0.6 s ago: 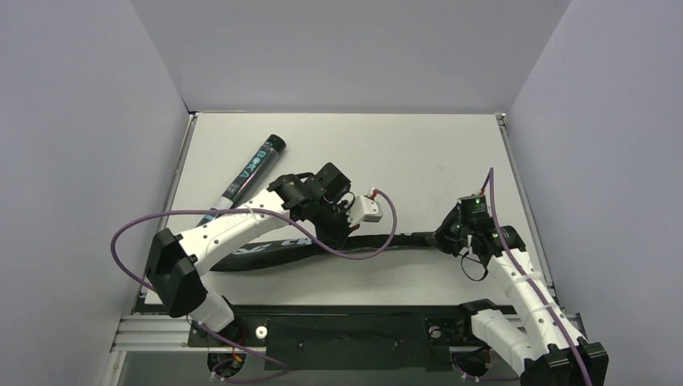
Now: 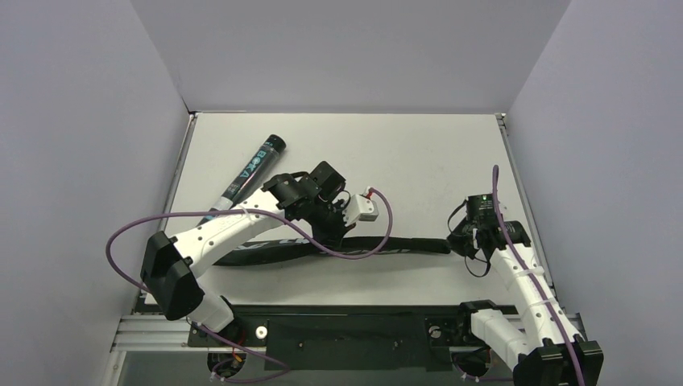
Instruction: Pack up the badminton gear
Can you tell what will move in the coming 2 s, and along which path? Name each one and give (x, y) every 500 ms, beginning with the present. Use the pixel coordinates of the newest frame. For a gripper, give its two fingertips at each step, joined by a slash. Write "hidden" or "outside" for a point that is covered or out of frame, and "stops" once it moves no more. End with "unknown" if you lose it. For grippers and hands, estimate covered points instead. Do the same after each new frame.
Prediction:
black Crossway racket bag: (318, 250) (323, 248) (335, 247) (336, 252) (335, 244)
left gripper: (330, 246)/(335, 245) (328, 246)/(333, 245) (328, 237)/(333, 236) (361, 230)/(365, 229) (352, 201)/(357, 200)
right gripper: (448, 242)/(449, 246) (451, 243)/(452, 247) (454, 239)/(457, 246) (470, 217)/(482, 231) (460, 210)/(474, 224)

